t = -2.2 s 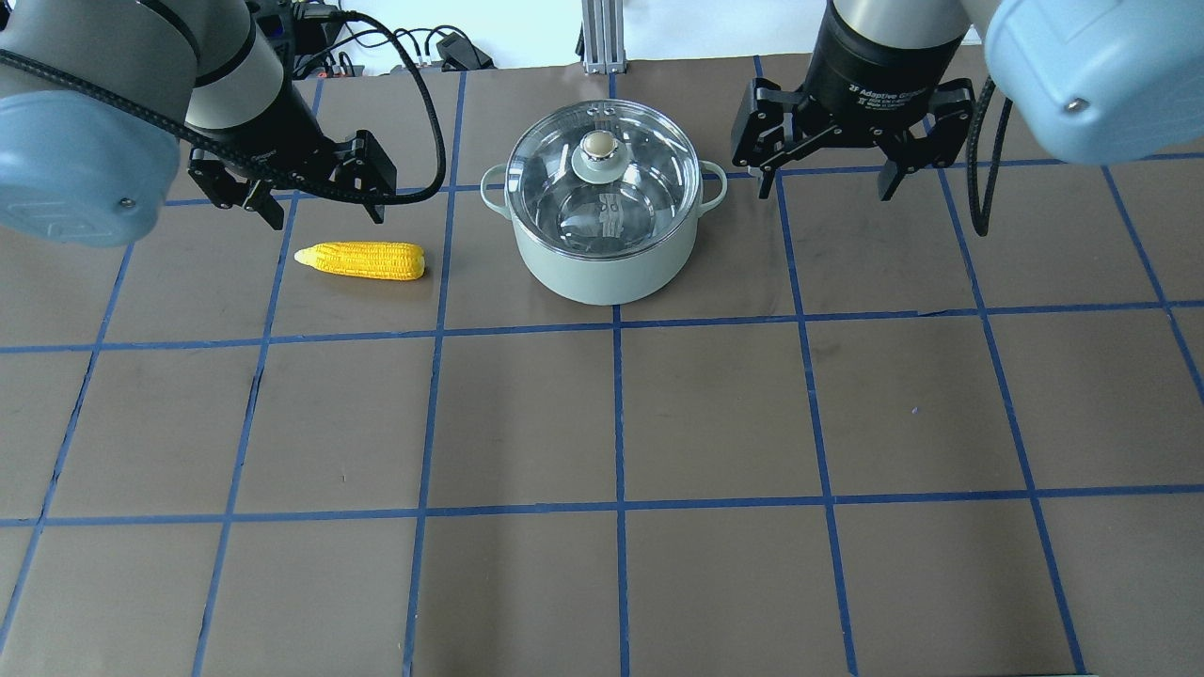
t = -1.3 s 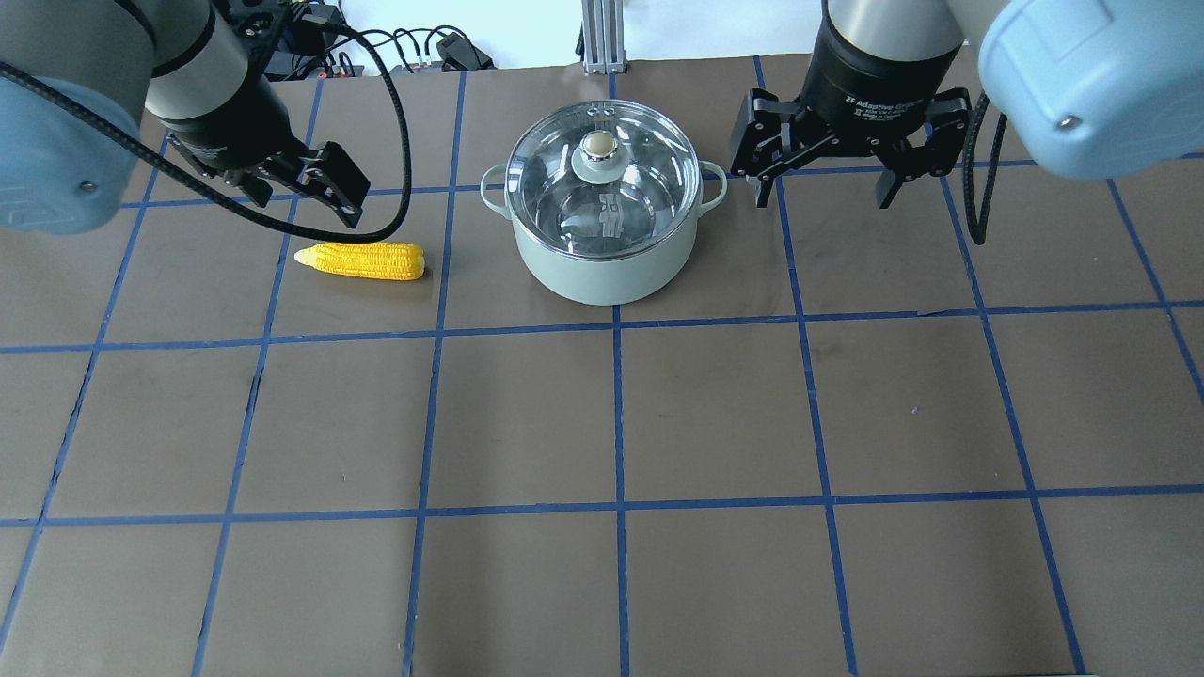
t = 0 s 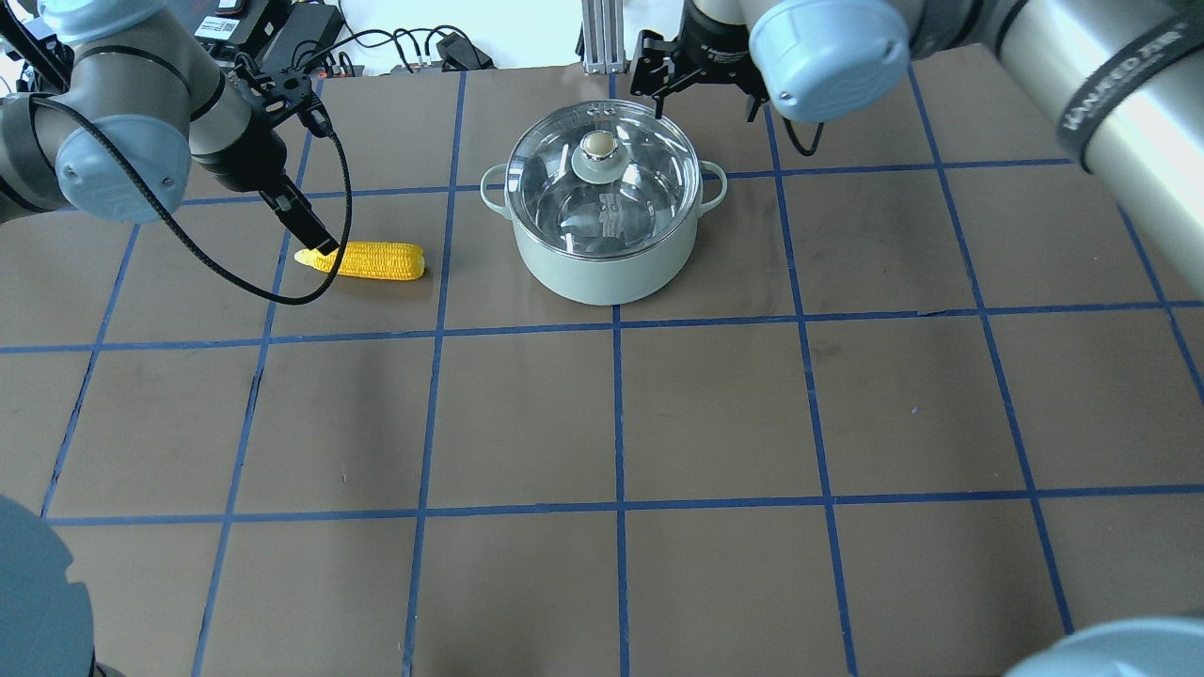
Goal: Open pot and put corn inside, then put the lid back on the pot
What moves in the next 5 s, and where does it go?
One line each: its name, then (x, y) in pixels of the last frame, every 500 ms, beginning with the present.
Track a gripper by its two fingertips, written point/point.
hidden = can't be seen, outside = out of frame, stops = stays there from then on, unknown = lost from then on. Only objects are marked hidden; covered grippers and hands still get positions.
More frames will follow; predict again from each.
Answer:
yellow corn cob: (361, 261) (361, 261) (361, 261) (361, 261) (361, 261) (361, 260) (358, 256) (331, 240) (280, 193) (328, 153) (434, 135)
glass pot lid: (602, 177) (602, 177) (602, 177) (602, 177) (602, 177) (602, 177) (602, 177) (602, 174) (615, 158) (725, 159) (815, 191)
robot's left gripper: (296, 202)/(329, 246) (344, 216)/(364, 261) (359, 223)/(370, 271) (362, 218)/(366, 269) (360, 229)/(362, 279) (362, 236)/(364, 284) (353, 243)/(353, 270) (322, 217)/(323, 241) (273, 180)/(274, 201) (311, 147)/(314, 170) (436, 105)/(442, 131)
robot's right gripper: (682, 111)/(769, 113) (590, 142)/(664, 145) (569, 145)/(638, 149) (575, 147)/(628, 147) (582, 150)/(621, 150) (582, 151)/(621, 152) (579, 154)/(625, 155) (583, 155)/(621, 155) (583, 128)/(623, 128) (663, 106)/(710, 104) (799, 152)/(855, 150)

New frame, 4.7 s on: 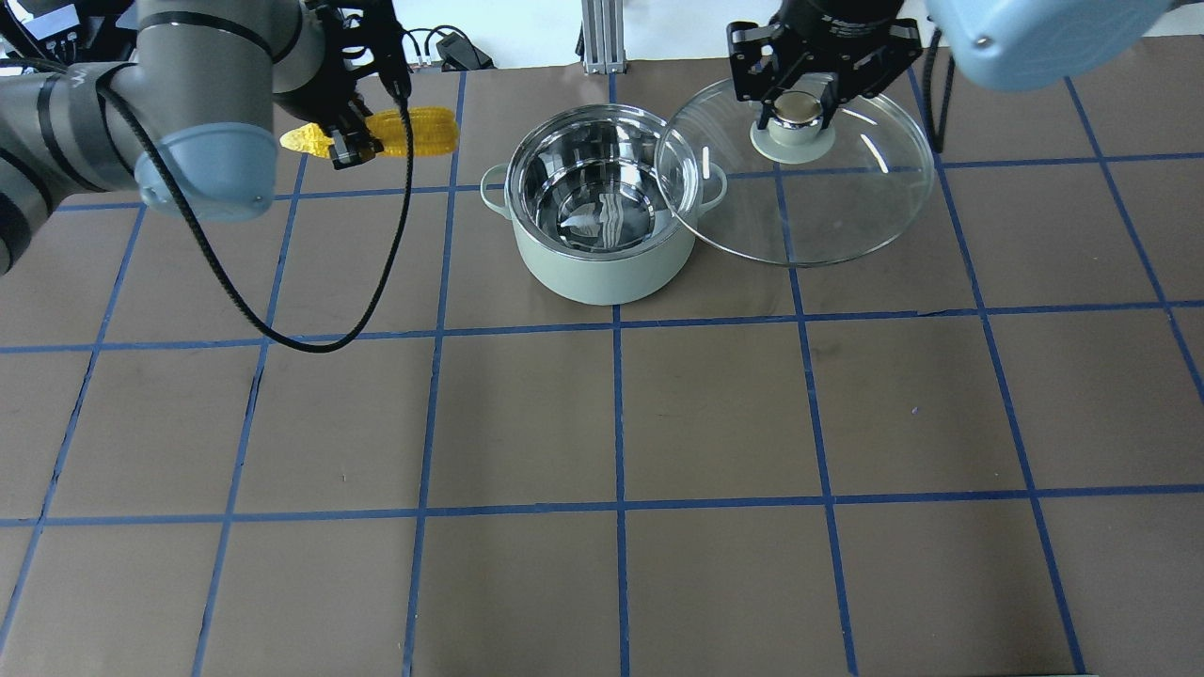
yellow corn cob: (373, 135) (479, 135) (560, 142) (580, 165) (601, 188) (610, 203) (611, 216) stops
glass pot lid: (796, 167) (829, 207) (852, 234) (852, 230) (852, 226) (854, 222) (854, 220) (850, 218) (773, 162) (675, 138) (612, 155)
robot's left gripper: (363, 126)/(369, 150) (479, 101)/(484, 127) (574, 146)/(576, 169) (605, 173)/(606, 196) (602, 166)/(608, 202) (584, 128)/(605, 189) (526, 129)/(569, 189) (370, 140)/(437, 171) (267, 180)/(353, 188) (241, 206)/(332, 209) (244, 221)/(336, 219)
robot's right gripper: (733, 114)/(785, 113) (812, 174)/(870, 170) (814, 186)/(871, 180) (813, 178)/(870, 170) (810, 176)/(867, 168) (814, 174)/(871, 166) (815, 172)/(872, 164) (812, 171)/(869, 163) (774, 137)/(828, 134) (638, 97)/(682, 96) (583, 125)/(624, 127)

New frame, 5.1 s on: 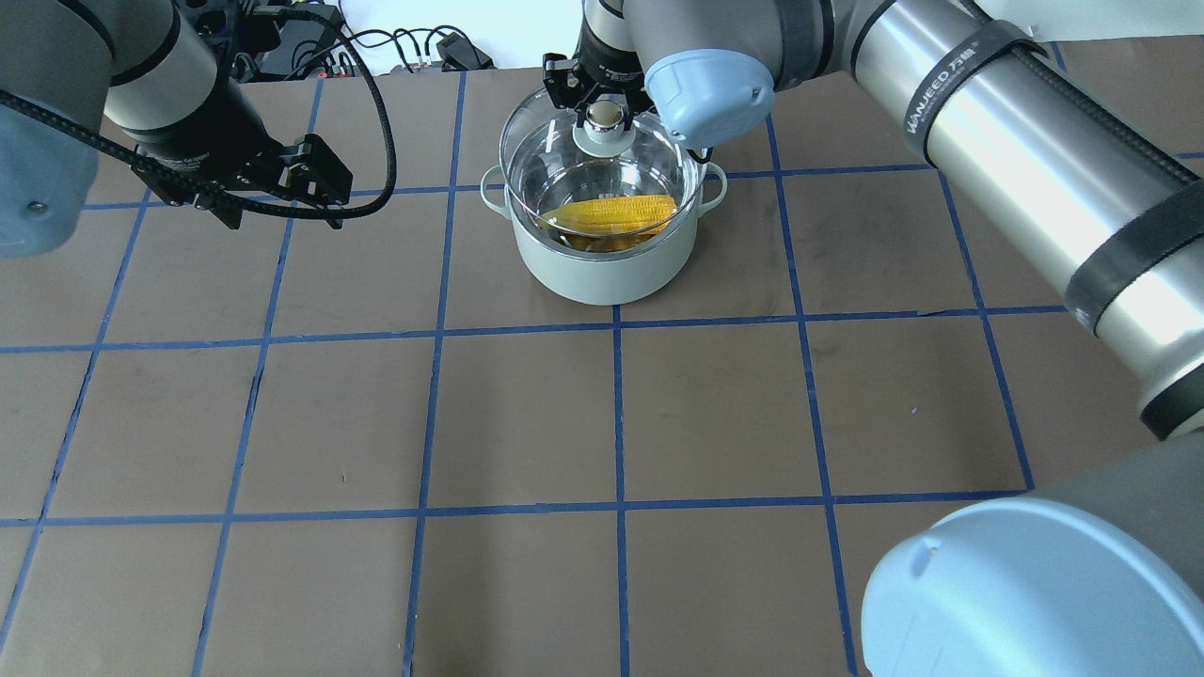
robot's left gripper: (243, 221)/(336, 219) (248, 221)/(342, 219) (250, 235)/(344, 232) (253, 240)/(346, 238) (254, 241)/(347, 240) (255, 242)/(348, 241) (255, 243)/(348, 241) (260, 253)/(351, 252) stops
robot's right gripper: (578, 130)/(619, 131) (573, 148)/(613, 149) (578, 158)/(617, 157) (582, 159)/(621, 157) (581, 155)/(619, 153) (579, 150)/(618, 148) (579, 150)/(617, 148) (580, 152)/(617, 150) (582, 150)/(620, 147) (586, 148)/(624, 146) (587, 158)/(625, 156)

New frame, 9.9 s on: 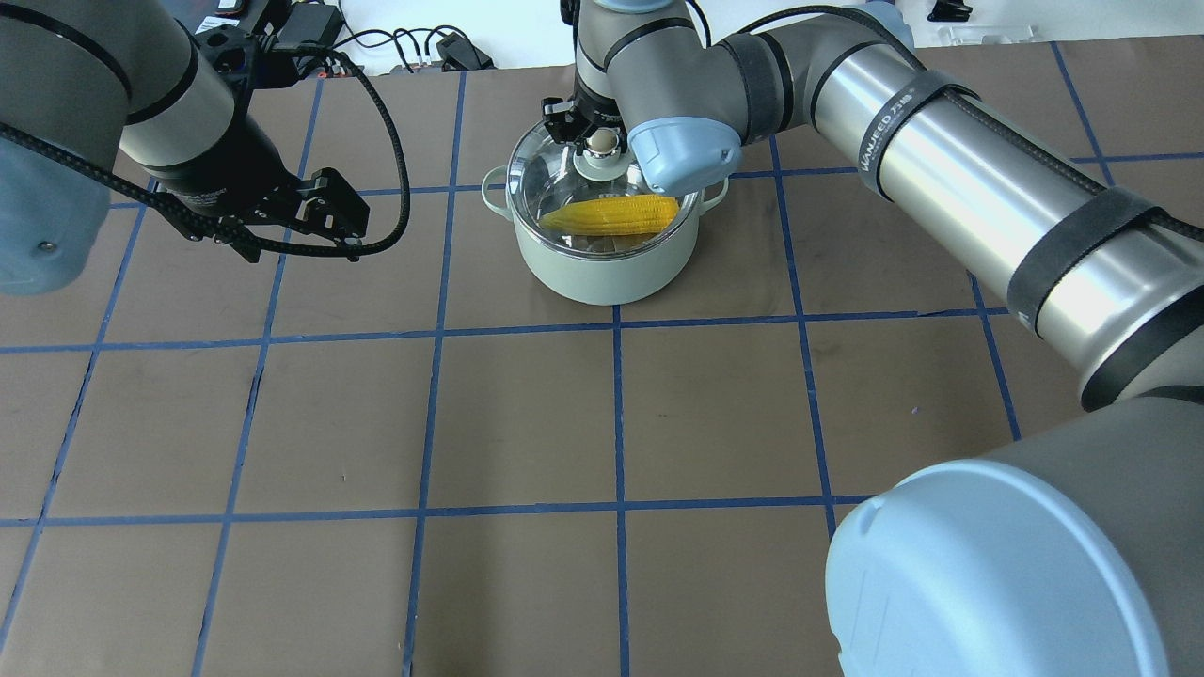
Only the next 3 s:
robot's right gripper: (583, 152)/(621, 150) (583, 154)/(621, 152) (584, 157)/(622, 155) (573, 156)/(634, 151) (589, 143)/(666, 137) (741, 134)/(833, 134) (793, 184)/(899, 185)

